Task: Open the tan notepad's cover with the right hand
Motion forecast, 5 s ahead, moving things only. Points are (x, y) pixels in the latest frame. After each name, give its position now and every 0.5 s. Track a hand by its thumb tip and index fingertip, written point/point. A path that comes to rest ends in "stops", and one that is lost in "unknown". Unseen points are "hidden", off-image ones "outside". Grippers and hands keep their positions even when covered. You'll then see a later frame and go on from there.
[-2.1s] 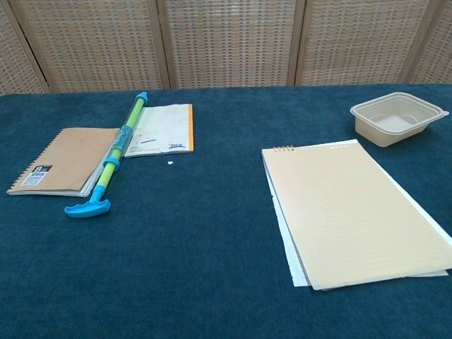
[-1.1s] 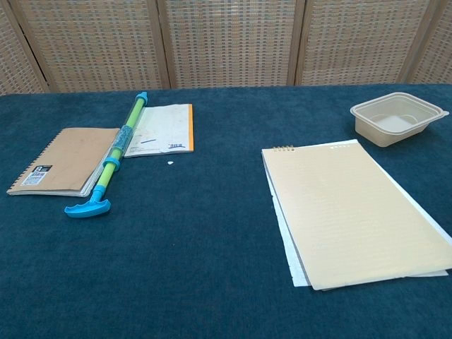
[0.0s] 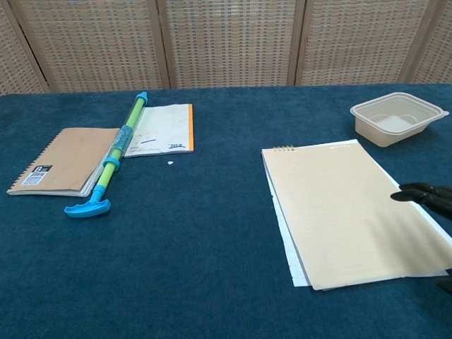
tan spiral notepad: (350, 213) (350, 213) (350, 213) (349, 212) (345, 205) (340, 197) (337, 190) (334, 184) (341, 196) (353, 214) (375, 243)
right robot hand: (436, 282)/(391, 196) (416, 282)/(375, 203) (401, 282)/(363, 208) (391, 276)/(357, 210) (386, 258)/(351, 203) (371, 236)/(339, 186) (357, 209)/(327, 168) (344, 185)/(321, 159) (349, 179)/(338, 164) (369, 190)/(361, 177) (422, 208)/(416, 197)

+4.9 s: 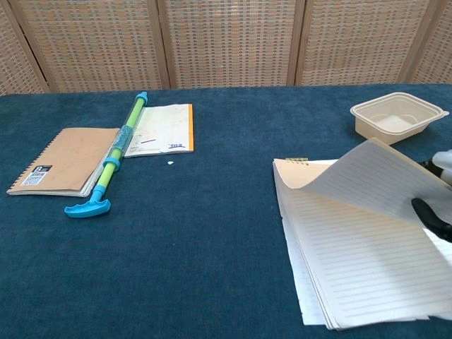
tan spiral notepad: (371, 237) (390, 268) (400, 281) (396, 258) (386, 226) (376, 208) (367, 208) (359, 210) (361, 205) (351, 205) (347, 219)
right robot hand: (415, 200)/(408, 187) (451, 240)/(448, 237) outside (436, 171)/(432, 161) (392, 100)/(387, 88) (369, 69)/(364, 60) (345, 78)/(339, 68) (328, 111)/(311, 67) (356, 112)/(328, 44) (386, 72)/(371, 0) (424, 101)/(392, 17)

